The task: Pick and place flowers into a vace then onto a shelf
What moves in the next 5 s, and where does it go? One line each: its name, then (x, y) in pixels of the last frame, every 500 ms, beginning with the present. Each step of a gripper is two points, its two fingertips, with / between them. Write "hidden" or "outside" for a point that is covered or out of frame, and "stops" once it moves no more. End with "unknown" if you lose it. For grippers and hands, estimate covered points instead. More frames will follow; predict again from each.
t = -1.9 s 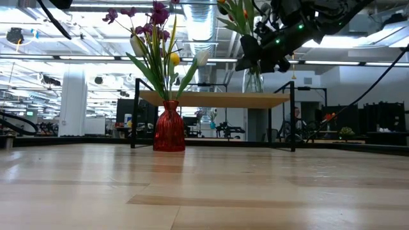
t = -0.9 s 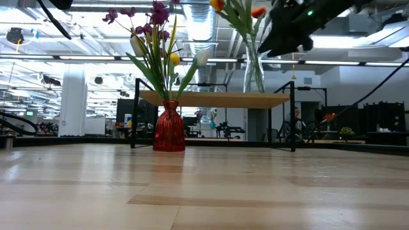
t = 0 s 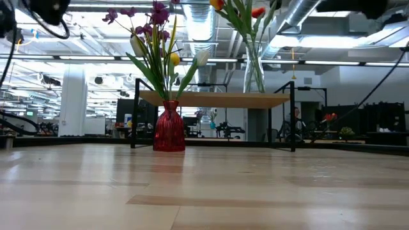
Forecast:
robot's left gripper: outside (94, 36)/(94, 28) (117, 69)/(120, 69) (143, 79)/(141, 76) (131, 83)/(133, 81) (150, 94)/(154, 93) (149, 98)/(154, 97) (129, 98)/(133, 95) (130, 98)/(134, 93) (126, 98)/(126, 90) (99, 63)/(79, 45)
robot's right gripper: outside/(315, 11) outside/(324, 15) (314, 16)/(321, 34) (309, 17)/(318, 35) (307, 19)/(316, 33) (301, 20)/(311, 29) (301, 23)/(310, 33) (298, 26)/(308, 35) (303, 22)/(312, 32) (306, 30)/(312, 40) (282, 31)/(291, 43)

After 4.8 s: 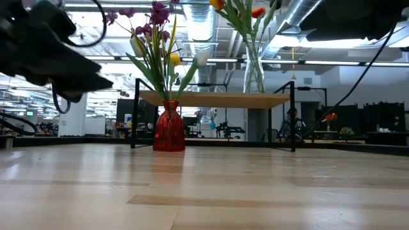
red glass flower vase: (169, 128) (169, 128) (169, 128) (169, 128) (169, 128) (169, 128) (160, 127) (150, 127) (144, 127) stops
robot's left gripper: (112, 85)/(101, 73) (75, 25)/outside outside outside outside outside outside outside outside outside outside
robot's right gripper: (299, 30)/(306, 41) (256, 70)/(258, 71) (202, 118)/(202, 118) (194, 125)/(194, 125) (186, 126)/(186, 126) (183, 135)/(183, 135) (171, 141)/(171, 141) (161, 136)/(161, 136) (154, 131)/(154, 131) (151, 130)/(151, 130) (162, 133)/(162, 133)

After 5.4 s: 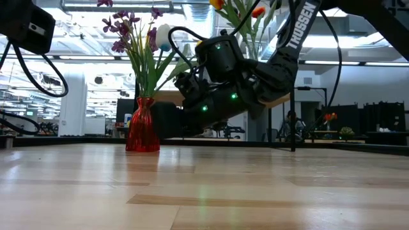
red glass flower vase: (144, 127) (139, 127) (136, 127) stops
robot's left gripper: outside outside outside outside outside outside outside (38, 7)/outside outside (90, 22)/(92, 17) (58, 1)/outside
robot's right gripper: (162, 132)/(162, 132) (156, 129)/(156, 129) (150, 127)/(150, 127) (142, 121)/(142, 121) (137, 123)/(137, 123) (138, 126)/(138, 126) (131, 130)/(131, 130) (160, 108)/(160, 108) (233, 83)/(233, 83) (253, 91)/(253, 91) (252, 90)/(252, 90)

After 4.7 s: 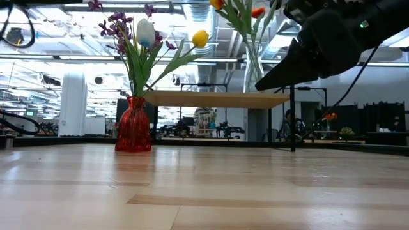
robot's left gripper: outside outside outside outside outside (85, 48)/(65, 34) (99, 83)/(94, 76) (109, 93)/(107, 89) (116, 94)/(116, 92) (117, 92)/(117, 90) (118, 96)/(121, 93)
robot's right gripper: (254, 90)/(254, 90) (247, 87)/(247, 87) (249, 79)/(249, 79) (264, 65)/(264, 65) (263, 82)/(263, 82) (263, 84)/(263, 84) (263, 86)/(263, 86) (265, 89)/(265, 89) stops

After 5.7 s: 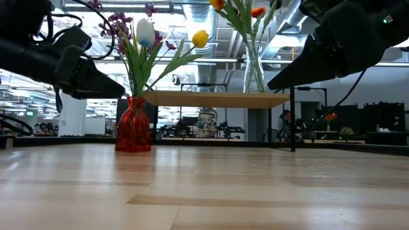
red glass flower vase: (134, 127) (134, 127) (134, 127) (134, 127) (134, 127) (134, 127) (133, 127) (133, 127) (131, 119) (132, 100) (131, 69)
robot's left gripper: (122, 95)/(125, 91) (127, 95)/(129, 92) (132, 104)/(134, 103) (135, 106)/(139, 105) (141, 103)/(145, 103) (141, 106)/(144, 105) (141, 106)/(143, 106) (141, 106)/(143, 106) (143, 100)/(144, 99) (142, 82)/(143, 79) (133, 49)/(135, 44)

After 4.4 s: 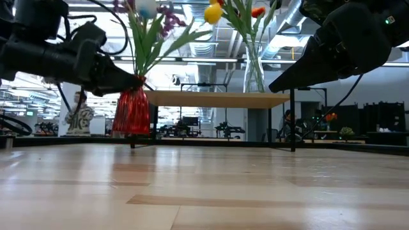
red glass flower vase: (132, 107) (128, 73) (139, 53) (151, 51) (163, 64) (161, 72) (160, 75) (164, 78) stops
robot's left gripper: (143, 87)/(144, 85) (135, 53)/(136, 49) (141, 31)/(146, 27) (153, 31)/(159, 28) (164, 48)/(171, 45) (162, 57)/(169, 55) (161, 61)/(168, 59) (167, 66)/(173, 64) (167, 67)/(174, 65) (167, 67)/(176, 65) (166, 69)/(178, 67)
robot's right gripper: (268, 91)/(268, 91) (269, 91)/(269, 91) (270, 93)/(270, 93) (274, 100)/(274, 100) (279, 106)/(279, 106) stops

